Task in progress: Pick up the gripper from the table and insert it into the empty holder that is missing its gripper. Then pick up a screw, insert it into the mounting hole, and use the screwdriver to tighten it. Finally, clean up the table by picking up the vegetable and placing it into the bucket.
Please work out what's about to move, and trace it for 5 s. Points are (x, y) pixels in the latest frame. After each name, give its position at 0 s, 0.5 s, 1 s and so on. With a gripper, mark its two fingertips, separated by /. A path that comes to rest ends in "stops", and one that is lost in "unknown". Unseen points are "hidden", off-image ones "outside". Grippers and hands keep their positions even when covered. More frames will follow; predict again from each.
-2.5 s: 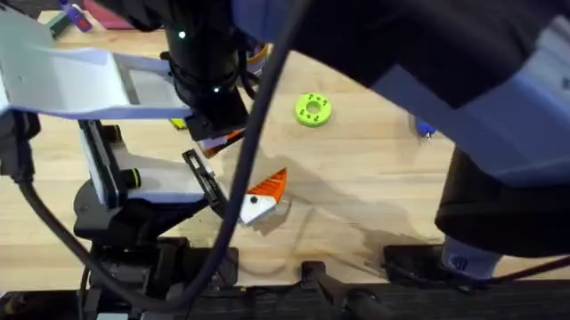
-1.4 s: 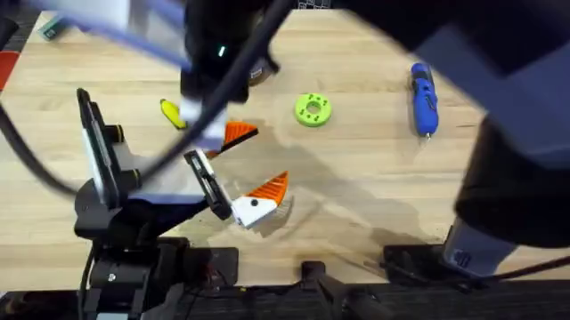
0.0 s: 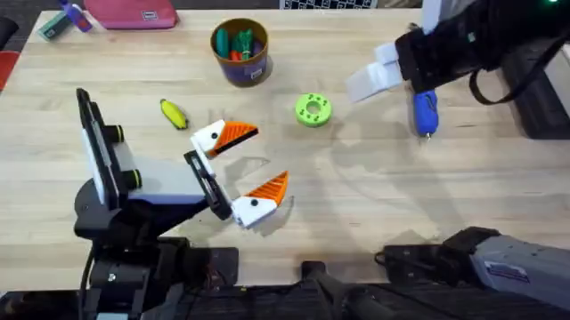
blue electric screwdriver: (425, 100) (425, 100) (425, 100) (425, 100) (425, 99) (424, 99) (428, 91) (450, 42) (408, 4) (316, 7) (250, 29)
left gripper: (258, 130)/(288, 171) (269, 144)/(275, 153) stops
right gripper: (353, 101)/(398, 84) (387, 98)/(437, 94) (406, 90)/(456, 90) (405, 91)/(450, 92) (406, 92)/(442, 93) (411, 92)/(436, 92) (417, 83)/(441, 85) (439, 41)/(465, 46) outside outside outside

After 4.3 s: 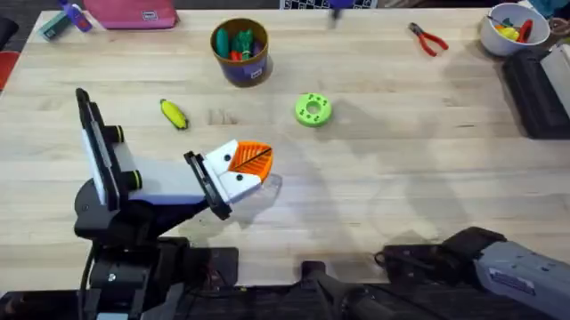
blue electric screwdriver: (339, 3) (281, 13) (205, 52) (191, 55) (172, 60) (166, 61) (167, 60) (169, 63) (173, 69) (174, 74) (172, 75)
right gripper: outside outside (167, 16)/(180, 0) (155, 31)/(175, 3) (142, 55)/(166, 10) (140, 65)/(162, 13) (143, 63)/(164, 13) (147, 68)/(168, 17) (154, 77)/(174, 25) (157, 82)/(175, 34) (155, 84)/(174, 35)

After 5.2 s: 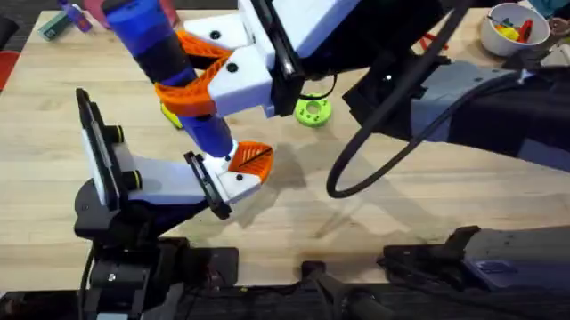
blue electric screwdriver: (172, 76) (175, 78) (175, 80) (182, 62) (253, 58) (368, 64) (394, 87) (392, 100) stops
left gripper: (271, 147)/(273, 149) (271, 147)/(273, 149) (270, 147)/(272, 149) (270, 147)/(272, 149) (271, 147)/(273, 149) (271, 147)/(273, 149) (271, 147)/(273, 149) (271, 147)/(273, 149) (262, 135)/(283, 165) (231, 124)/(265, 154) (185, 115)/(226, 126)
right gripper: (155, 84)/(174, 36) (159, 88)/(177, 40) (159, 92)/(176, 41) (152, 57)/(175, 18) (220, 52)/(242, 20) (340, 69)/(355, 39) (370, 95)/(380, 71) (370, 132)/(379, 75) (354, 87)/(384, 53) (356, 82)/(397, 57) (369, 103)/(415, 79)

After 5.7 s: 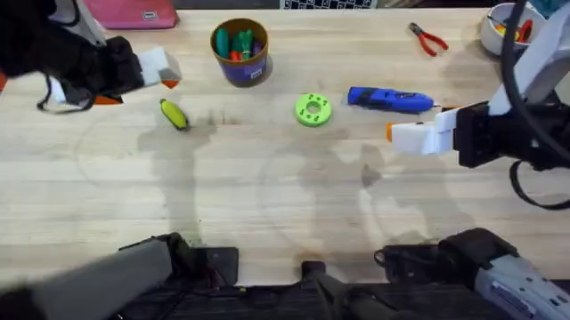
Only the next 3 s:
yellow toy vegetable: (174, 114) (174, 114) (173, 114) (167, 116) (193, 71) (226, 13) (233, 38)
left gripper: (121, 102)/(173, 87) (154, 122)/(192, 105) (155, 128)/(188, 112) (159, 122)/(179, 115) (186, 70)/(204, 68) (218, 5)/(237, 9) (209, 22)/(255, 14)

